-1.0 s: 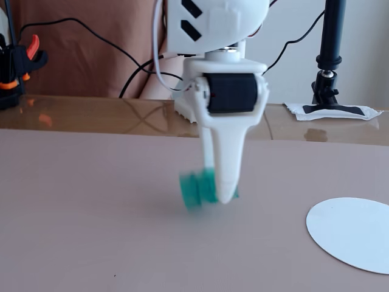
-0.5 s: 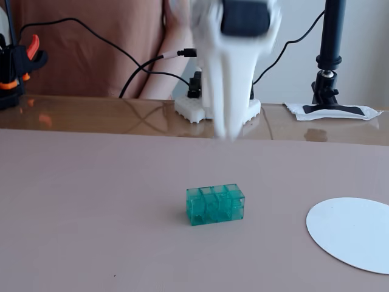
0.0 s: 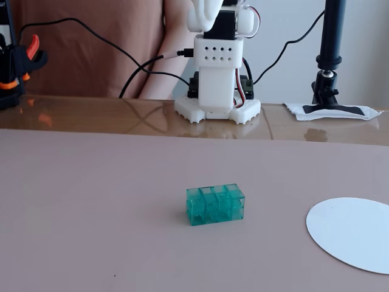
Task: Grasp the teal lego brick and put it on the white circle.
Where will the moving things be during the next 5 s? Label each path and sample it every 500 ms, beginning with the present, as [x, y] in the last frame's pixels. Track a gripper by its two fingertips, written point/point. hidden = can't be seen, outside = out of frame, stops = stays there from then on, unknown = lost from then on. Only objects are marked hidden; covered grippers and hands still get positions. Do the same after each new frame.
teal lego brick: [215, 204] [215, 204] [215, 204] [215, 204] [215, 204] [215, 204] [214, 203] [239, 169] [308, 91] [341, 93] [350, 148]
white robot gripper: [202, 29]/[206, 31] [210, 40]/[214, 41] [214, 91]/[218, 84] [213, 103]/[217, 97] [230, 69]/[235, 61] [217, 144]/[234, 156] [207, 188]/[226, 211] [235, 166]/[256, 187] [297, 90]/[334, 105] [331, 86]/[370, 98] [346, 130]/[380, 140]

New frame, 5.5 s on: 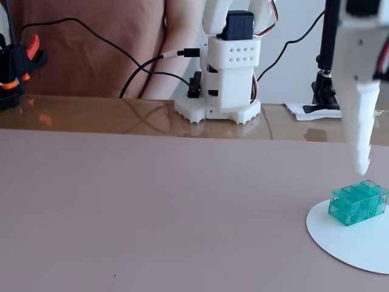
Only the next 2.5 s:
white robot gripper: [362, 175]/[388, 182] [308, 126]/[326, 131] [254, 77]/[264, 80] [210, 47]/[214, 47] [208, 88]/[212, 86] [207, 130]/[210, 125]

